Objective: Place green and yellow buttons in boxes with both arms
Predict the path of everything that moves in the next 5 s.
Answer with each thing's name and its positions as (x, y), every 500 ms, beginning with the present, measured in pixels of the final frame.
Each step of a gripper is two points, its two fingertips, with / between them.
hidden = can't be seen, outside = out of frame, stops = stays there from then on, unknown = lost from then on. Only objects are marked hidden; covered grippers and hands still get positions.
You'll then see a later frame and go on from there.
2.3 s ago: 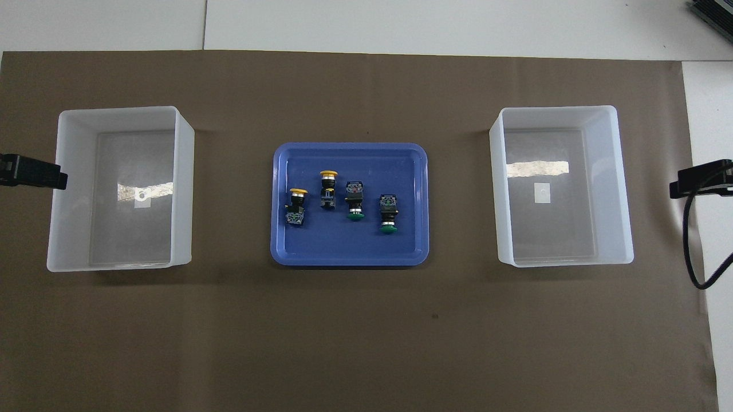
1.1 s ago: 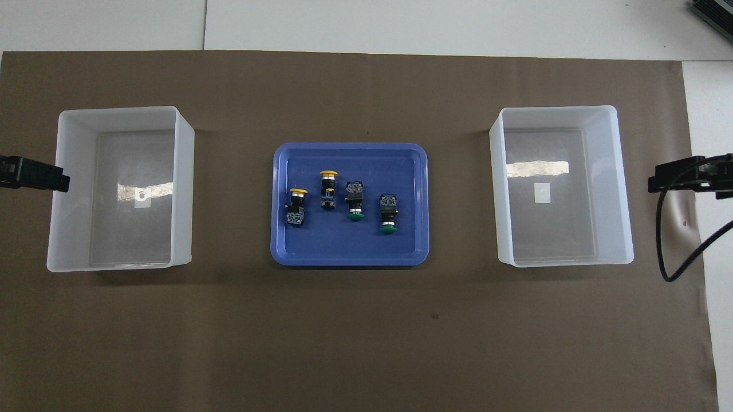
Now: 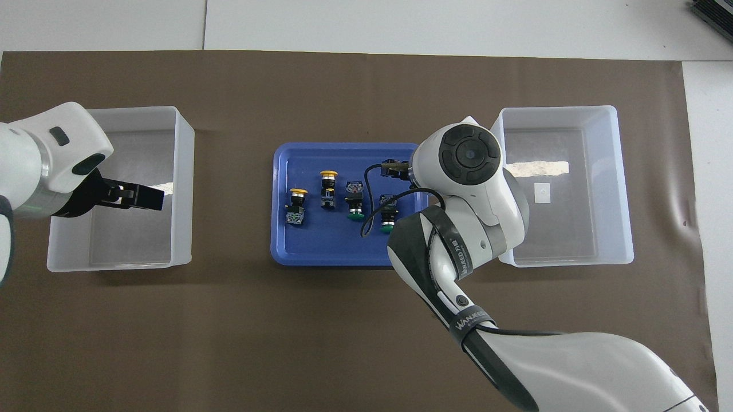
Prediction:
yellow push button: (295, 207) (295, 207) (295, 207) (295, 207) hidden hidden hidden (251, 179) (186, 154) (124, 140) (126, 149)
green push button: (388, 214) (388, 214) (388, 214) (432, 190) (550, 162) (565, 166) (559, 172) (555, 175) hidden (555, 175) (555, 175)
robot's left gripper: (156, 200)/(99, 195) (240, 205)/(190, 204) (278, 202)/(237, 203) (303, 207)/(267, 209) (317, 212)/(282, 214) (315, 212)/(287, 215) (313, 213)/(295, 215) (292, 201)/(272, 205) (191, 155)/(170, 161) (116, 148)/(94, 150) (135, 160)/(115, 161)
robot's right gripper: (439, 176)/(396, 172) (413, 197)/(374, 196) (401, 204)/(382, 203) (440, 180)/(421, 177) (573, 148)/(553, 147) (577, 155)/(559, 155) (567, 166)/(548, 167) (582, 153)/(539, 154) (529, 143)/(484, 137) (423, 168)/(381, 163) (384, 191)/(344, 192)

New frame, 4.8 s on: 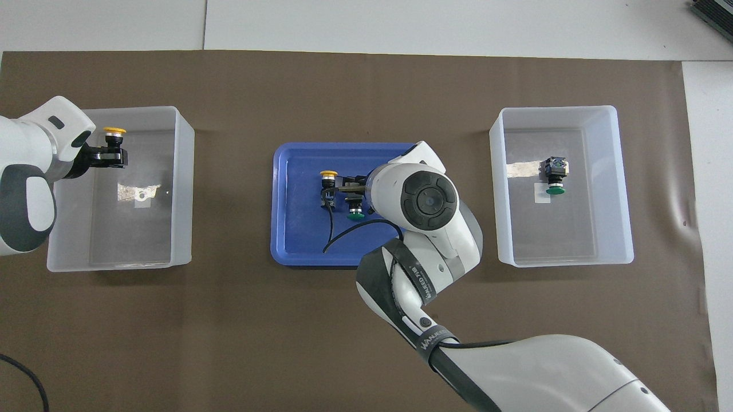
yellow push button: (114, 147) (133, 149) (138, 145) (141, 143) (141, 143) hidden hidden (141, 143) (141, 143) (141, 143) hidden
yellow push button: (329, 190) (329, 190) (329, 190) (329, 190) (329, 190) (329, 190) hidden hidden hidden hidden (202, 139)
green push button: (355, 200) (355, 200) (355, 200) hidden (500, 143) (573, 186) (554, 207) (541, 211) stops
robot's left gripper: (120, 158)/(99, 158) (142, 159)/(123, 159) (145, 152)/(125, 152) (146, 142)/(103, 142) (133, 150)/(84, 151) (212, 157)/(165, 156) (290, 173)/(246, 174) (344, 191)/(304, 194) (341, 195)/(322, 196) (318, 181)/(304, 183) (210, 147)/(193, 148)
robot's right gripper: (393, 183)/(352, 180) (383, 194)/(343, 196) (376, 199)/(344, 202) (387, 180)/(369, 179) (508, 148)/(486, 148) (584, 184)/(566, 190) (557, 209)/(541, 217) (556, 201)/(528, 211) (601, 161)/(555, 168) (677, 156)/(620, 153) outside/(697, 177)

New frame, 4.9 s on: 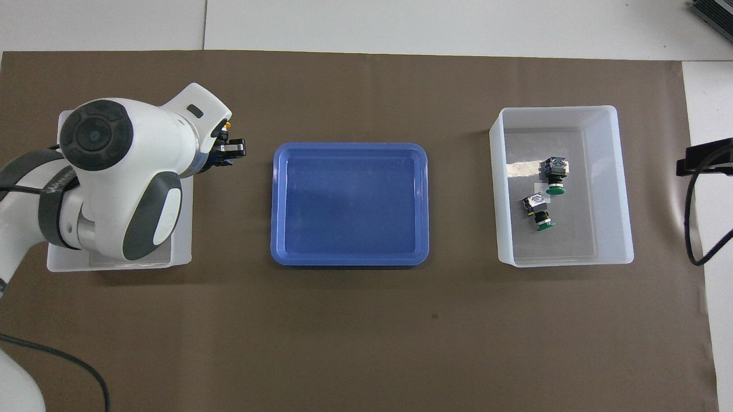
yellow push button: hidden (141, 143) (141, 143) (141, 143) (141, 143) (145, 143) (154, 142) (156, 137) (157, 143) stops
yellow push button: (222, 143) (123, 124) (101, 130) (107, 135) (116, 141) (123, 142) (133, 146) stops
robot's left gripper: (231, 151)/(215, 153) (132, 133)/(115, 134) (108, 138)/(92, 139) (115, 144)/(100, 143) (122, 148)/(107, 146) (128, 150)/(114, 147) (141, 150)/(127, 148) (147, 139)/(107, 135) (124, 137)/(76, 132) (118, 153)/(69, 149) (115, 181)/(58, 180)
robot's right gripper: outside/(683, 167) outside/(685, 189) outside/(691, 191) outside/(685, 191) outside/(684, 191) outside/(683, 191) outside/(679, 189) outside/(669, 189) stops

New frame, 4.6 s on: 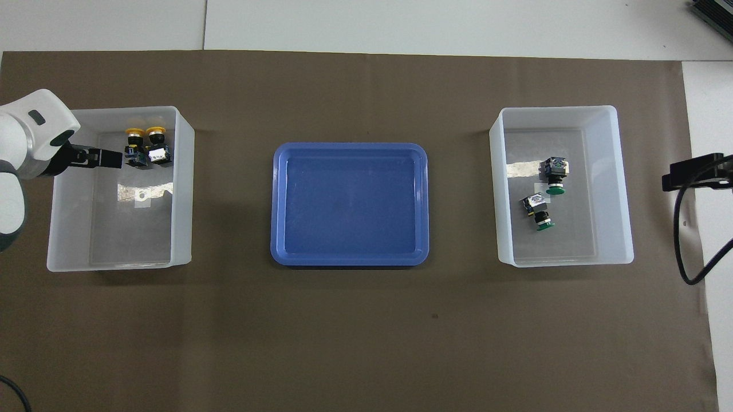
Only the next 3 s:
robot's left gripper: (114, 159)/(64, 155) (120, 186)/(62, 185) (105, 181)/(42, 175) (90, 172)/(25, 167) (86, 182)/(21, 179) (81, 200)/(16, 196) (80, 201)/(14, 197)

